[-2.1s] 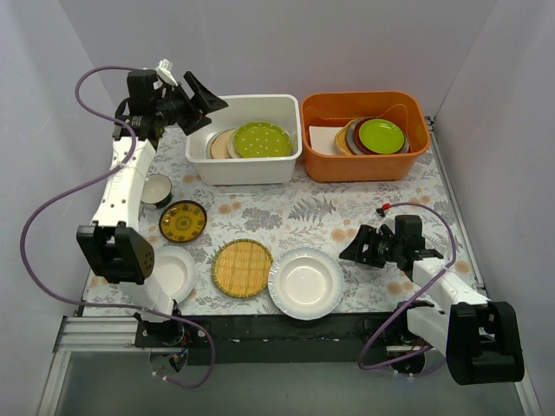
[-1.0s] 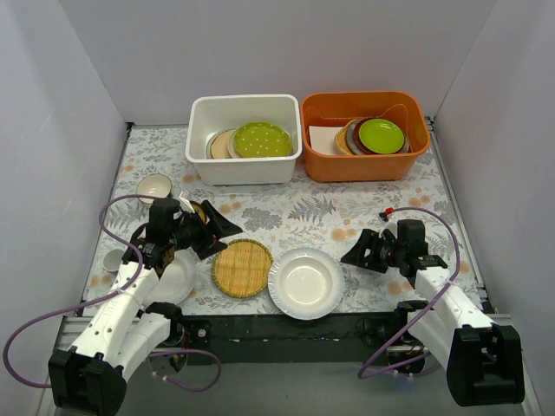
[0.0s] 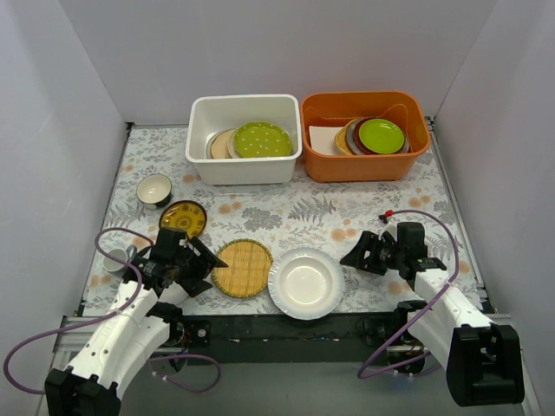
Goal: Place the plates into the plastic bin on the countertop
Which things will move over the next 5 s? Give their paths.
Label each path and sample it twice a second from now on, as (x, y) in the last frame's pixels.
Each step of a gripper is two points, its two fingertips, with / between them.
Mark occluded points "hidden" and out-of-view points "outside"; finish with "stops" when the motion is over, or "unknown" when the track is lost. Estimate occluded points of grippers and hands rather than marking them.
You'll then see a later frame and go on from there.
woven yellow bamboo plate: (242, 268) (242, 268) (243, 267) (244, 262) (244, 251) (244, 241) (240, 236) (241, 228) (248, 202) (256, 174) (260, 143)
robot's left gripper: (212, 284)/(226, 266) (215, 299)/(230, 283) (222, 293)/(232, 279) (225, 285)/(232, 277) (231, 267)/(233, 265) (224, 254)/(226, 252) (223, 243)/(224, 242) (222, 236)/(224, 234) (226, 213)/(228, 212) (234, 185)/(236, 184) (239, 148)/(242, 147)

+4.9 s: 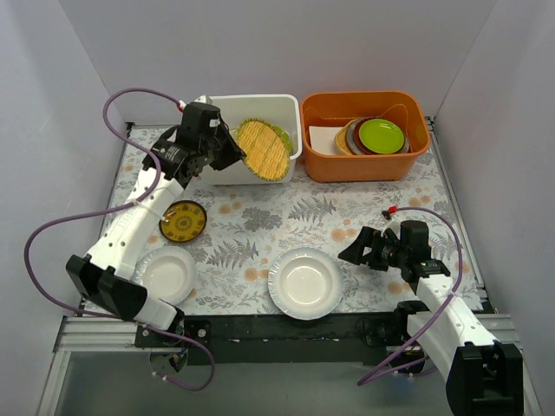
woven yellow bamboo plate: (263, 150) (247, 120) (245, 124) (247, 134) (250, 140) (252, 144) (261, 145) stops
robot's left gripper: (241, 155)/(243, 153) (223, 120)/(224, 118) (230, 126)/(231, 124) (232, 134)/(234, 132) (229, 145)/(230, 143) (227, 155)/(230, 151) (224, 159)/(232, 150) (212, 136)/(226, 118) (224, 138)/(238, 122) (227, 199)/(241, 185) (241, 252)/(259, 234)

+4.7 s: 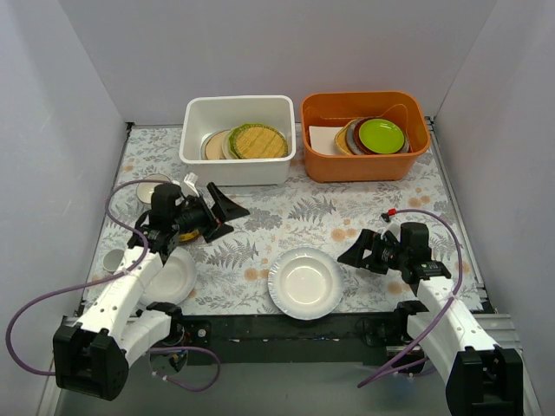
large white plate: (305, 283) (305, 283) (305, 283) (308, 283) (312, 280) (308, 277) (289, 273) (292, 247) (288, 193) (276, 146) (253, 126)
robot's left gripper: (233, 228)/(249, 211) (248, 267)/(265, 250) (268, 285)/(281, 276) (282, 285)/(290, 281) (291, 282)/(295, 280) (284, 279)/(288, 277) (265, 276)/(269, 275) (266, 250)/(271, 249) (263, 191)/(268, 190) (251, 154)/(255, 152) (233, 136)/(236, 134)

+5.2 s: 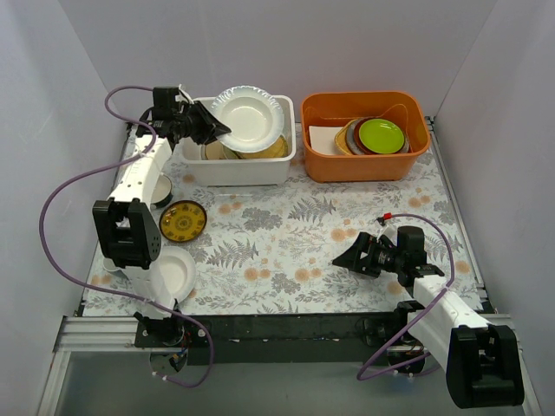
large white plate: (247, 120) (245, 128) (245, 134) (251, 136) (255, 137) stops
robot's left gripper: (227, 133)/(230, 130) (227, 142)/(229, 139) (228, 148)/(230, 145) (229, 148)/(232, 141) (226, 149)/(234, 136) (219, 132)/(231, 114) (208, 150)/(225, 133) (193, 175)/(215, 159) (189, 181)/(212, 166) (189, 185)/(211, 170) (188, 192)/(210, 177)
robot's right gripper: (333, 261)/(348, 266) (333, 261)/(348, 266) (333, 261)/(348, 266) (333, 261)/(348, 266) (333, 261)/(347, 266) (333, 261)/(348, 266) (333, 261)/(347, 266) (307, 263)/(323, 264) (254, 264)/(271, 262) (209, 266)/(226, 265) (192, 270)/(205, 270)

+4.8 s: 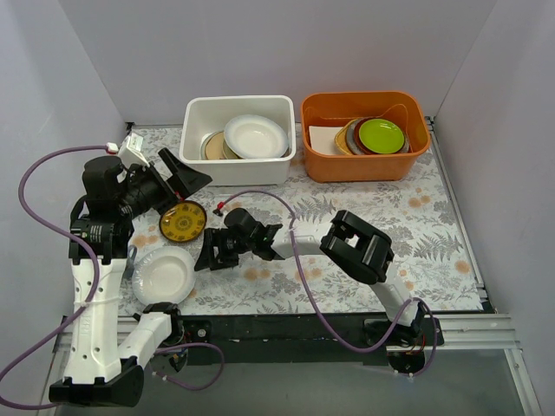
small white plate: (165, 276) (164, 276) (162, 278) (172, 278) (198, 264) (227, 237) (247, 215) (245, 212) (239, 215) (237, 216) (238, 203)
robot's left gripper: (188, 192)/(210, 176) (189, 195)/(211, 180) (190, 198)/(212, 183) (191, 201)/(212, 185) (191, 208)/(213, 193) (193, 219)/(214, 204) (199, 230)/(218, 215) (211, 235)/(223, 222) (217, 224)/(223, 217) (220, 223)/(222, 221) (220, 216)/(222, 214)
robot's right gripper: (195, 268)/(210, 268) (185, 267)/(194, 267) (185, 273)/(188, 274) (192, 275)/(192, 275) (220, 260)/(220, 260) (247, 229)/(247, 229) (273, 214)/(274, 214) (271, 214)/(271, 214) (263, 214)/(263, 214) (258, 211)/(264, 213) (257, 209)/(266, 212)

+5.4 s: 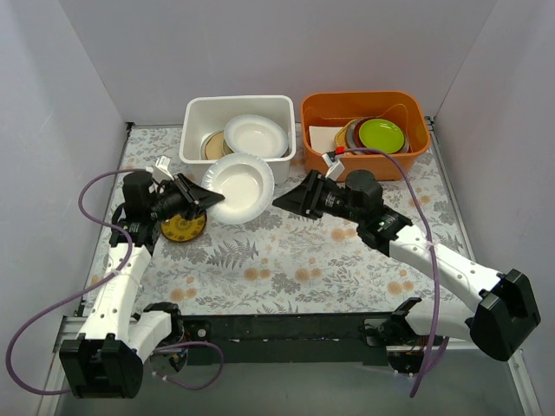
large white plate: (256, 137) (256, 139) (257, 140) (258, 140) (258, 140) (251, 139) (244, 138) (242, 138) (239, 139) (245, 138) (255, 138)
small white plate: (238, 188) (239, 144) (248, 131) (261, 133) (257, 133) (249, 133) (241, 133) (240, 135) (236, 137) (242, 138) (261, 138)
robot's left gripper: (221, 198)/(223, 195) (221, 153)/(222, 150) (235, 128)/(238, 126) (244, 140)/(247, 138) (239, 142)/(241, 139) (232, 143)/(234, 141) (225, 144)/(228, 141) (225, 147)/(236, 135) (220, 148)/(235, 132) (212, 152)/(230, 135) (190, 144)/(210, 126)
robot's right gripper: (274, 201)/(281, 205) (290, 205)/(298, 209) (302, 250)/(311, 254) (301, 255)/(310, 258) (300, 257)/(309, 261) stops

